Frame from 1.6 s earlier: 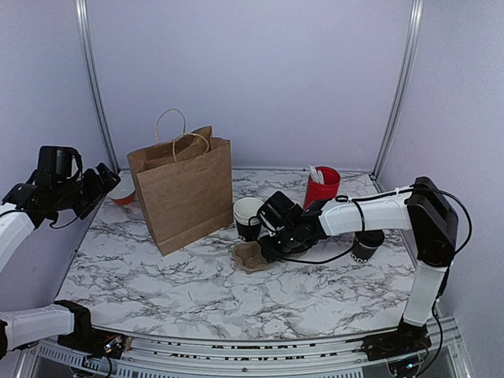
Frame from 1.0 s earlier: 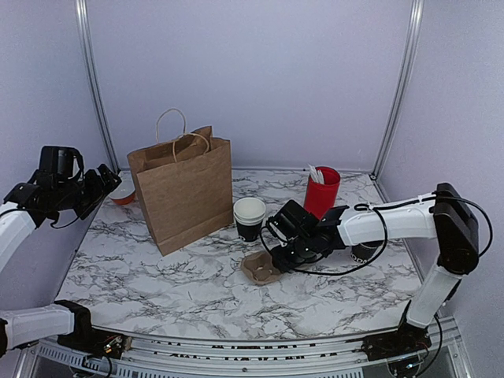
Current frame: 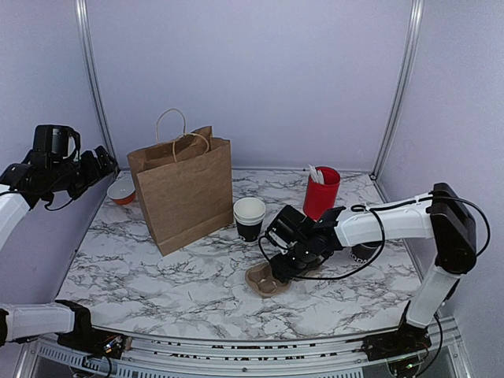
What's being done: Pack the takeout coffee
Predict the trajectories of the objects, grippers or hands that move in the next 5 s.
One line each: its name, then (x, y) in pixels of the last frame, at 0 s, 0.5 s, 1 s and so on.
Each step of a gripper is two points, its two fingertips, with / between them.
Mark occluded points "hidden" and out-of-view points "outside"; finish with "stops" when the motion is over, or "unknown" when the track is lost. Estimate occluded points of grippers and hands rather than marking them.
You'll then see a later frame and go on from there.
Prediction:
brown paper bag: (184, 191) (184, 191) (184, 191) (184, 191) (178, 194) (172, 197) (168, 199) (166, 192) (159, 186) (156, 175) (159, 174)
cardboard cup carrier: (281, 273) (280, 273) (279, 272) (278, 272) (278, 272) (278, 272) (278, 272) (278, 272) (277, 272) (273, 261) (262, 201)
robot's left gripper: (90, 181)/(115, 162) (89, 169)/(114, 151) (104, 177)/(128, 160) (117, 174)/(141, 157) (127, 176)/(149, 164) (114, 186)/(123, 182) (119, 183)/(119, 183) (120, 160)/(120, 160) (122, 147)/(122, 147) (123, 134)/(123, 134) (122, 133)/(122, 133)
robot's right gripper: (274, 275)/(290, 267) (274, 278)/(288, 270) (273, 272)/(287, 264) (273, 272)/(287, 264) (274, 271)/(288, 264) (275, 270)/(289, 263) (273, 270)/(288, 261) (270, 271)/(285, 263) (270, 277)/(284, 269) (268, 267)/(281, 261) (265, 225)/(279, 223)

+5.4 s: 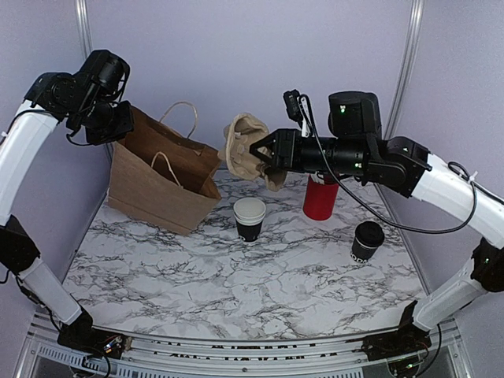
brown paper bag: (161, 174) (165, 180) (175, 185) (180, 188) (176, 182) (190, 189) (193, 194) (191, 194) (194, 195) (197, 195) (196, 202)
cardboard cup carrier: (252, 152) (206, 123) (182, 140) (188, 134) (187, 147) (173, 151) (165, 160) (170, 168) (177, 171) (182, 169) (181, 179)
robot's left gripper: (124, 134)/(125, 134) (129, 140)/(129, 140) (137, 145)/(138, 145) (140, 150)/(140, 150) (143, 151)/(143, 151) (147, 154)/(147, 154) (147, 161)/(147, 160) (144, 161)/(144, 161) (146, 169)/(146, 169) (150, 179)/(150, 179) (145, 186)/(145, 186)
robot's right gripper: (250, 150)/(263, 153) (207, 121)/(215, 128) (183, 135)/(188, 143) (191, 128)/(195, 136) (192, 145)/(199, 151) (174, 144)/(183, 147) (167, 154)/(175, 157) (170, 170)/(180, 172) (184, 167)/(195, 169) (189, 166)/(200, 166) (187, 181)/(199, 179)

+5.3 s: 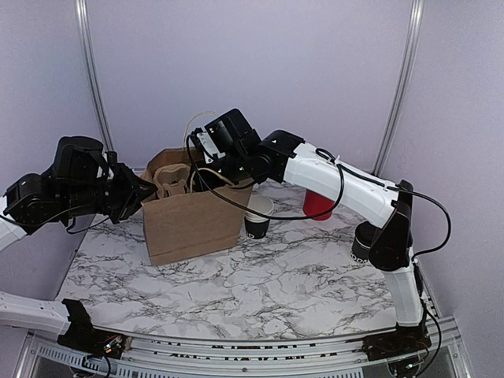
brown paper bag: (194, 206) (193, 212) (192, 217) stops
cardboard cup carrier: (181, 186) (180, 193) (180, 199) (179, 206) hidden hidden hidden hidden hidden hidden hidden
robot's left gripper: (153, 193)/(156, 188) (145, 190)/(155, 173) (120, 181)/(131, 162) (118, 182)/(133, 164) (118, 182)/(133, 164) (119, 182)/(134, 164) (114, 174)/(133, 160) (124, 167)/(149, 158) (133, 157)/(158, 151) (146, 155)/(167, 152) (168, 152)/(175, 151)
robot's right gripper: (190, 184)/(202, 182) (192, 197)/(203, 193) (190, 206)/(201, 201) (189, 208)/(200, 203) (186, 210)/(202, 203) (184, 209)/(202, 202) (175, 208)/(193, 200) (170, 192)/(188, 183) (175, 175)/(194, 163) (182, 153)/(204, 140) (198, 133)/(224, 123)

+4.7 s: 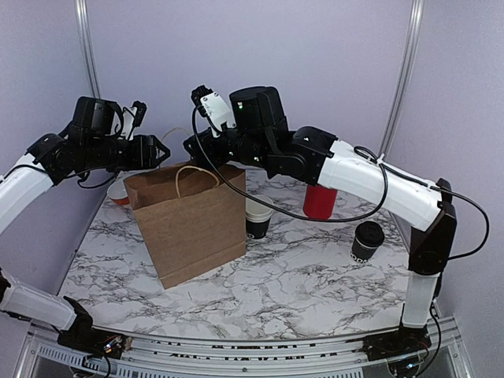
brown paper bag: (191, 222) (193, 220) (184, 218) (168, 215) (156, 214) (156, 214) (156, 214) (165, 216) (189, 222) (198, 224) (198, 224)
robot's left gripper: (151, 156)/(169, 153) (174, 150)/(174, 150) (143, 157)/(143, 157) (125, 158)/(126, 155) (95, 164)/(117, 137) (53, 187)/(74, 158) (102, 255)/(115, 228) (140, 257)/(152, 232) (170, 261)/(183, 236) (168, 259)/(183, 235) (143, 213)/(164, 194)
robot's right gripper: (186, 146)/(209, 133) (208, 133)/(234, 126) (246, 156)/(268, 152) (253, 203)/(273, 198) (260, 219)/(278, 216) (269, 232)/(286, 229) (276, 233)/(293, 231) (282, 230)/(299, 228) (300, 228)/(319, 227) (328, 219)/(347, 220) (356, 215)/(375, 219)

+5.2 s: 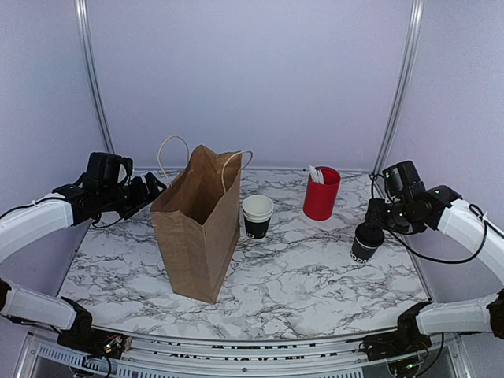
black lidded coffee cup: (366, 242) (366, 242) (366, 242) (366, 242) (366, 242) (366, 240) (367, 237) (367, 236) (367, 233) (363, 227) (354, 206)
robot's left gripper: (143, 204)/(165, 188) (139, 197)/(162, 184) (138, 198)/(161, 185) (138, 198)/(161, 185) (138, 199)/(162, 185) (140, 186)/(163, 172) (130, 152)/(149, 140) (157, 148)/(169, 141) (177, 145)/(179, 144) (181, 141)/(181, 140) (181, 129)/(181, 129)
robot's right gripper: (367, 216)/(387, 221) (363, 223)/(387, 228) (361, 228)/(386, 232) (359, 228)/(383, 233) (359, 229)/(382, 233) (361, 229)/(382, 232) (362, 222)/(383, 225) (362, 221)/(383, 224) (362, 221)/(382, 223) (358, 214)/(379, 217) (350, 193)/(371, 196)

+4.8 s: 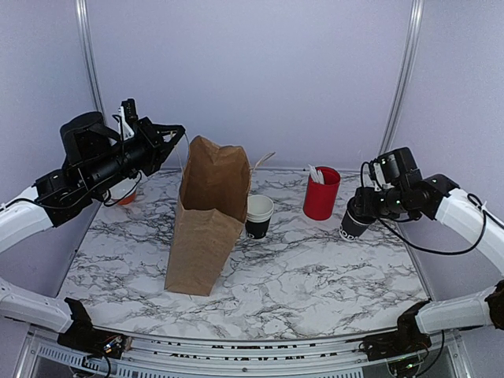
brown paper bag: (208, 217) (196, 228) (209, 219) (219, 222) (214, 225) (199, 230) (192, 231) (195, 231) (199, 231) (206, 232) (213, 236)
black lidded coffee cup: (358, 219) (346, 179) (311, 132) (266, 121) (217, 159) (201, 184) (192, 201) (193, 204) (194, 207) (196, 211) (202, 218)
robot's left gripper: (182, 129)/(182, 129) (183, 131)/(183, 130) (194, 131)/(194, 130) (202, 130)/(202, 130) (190, 133)/(190, 133) (182, 149)/(182, 149) (153, 158)/(161, 141) (122, 197)/(137, 185) (147, 272)/(158, 270) (165, 295)/(174, 294) (198, 294)/(207, 295)
robot's right gripper: (352, 205)/(373, 207) (345, 164)/(365, 169) (313, 115)/(334, 120) (267, 103)/(289, 107) (219, 140)/(243, 138) (192, 171)/(216, 166) (182, 189)/(206, 183) (183, 192)/(206, 186) (182, 200)/(205, 193) (184, 205)/(207, 198) (189, 209)/(212, 202)

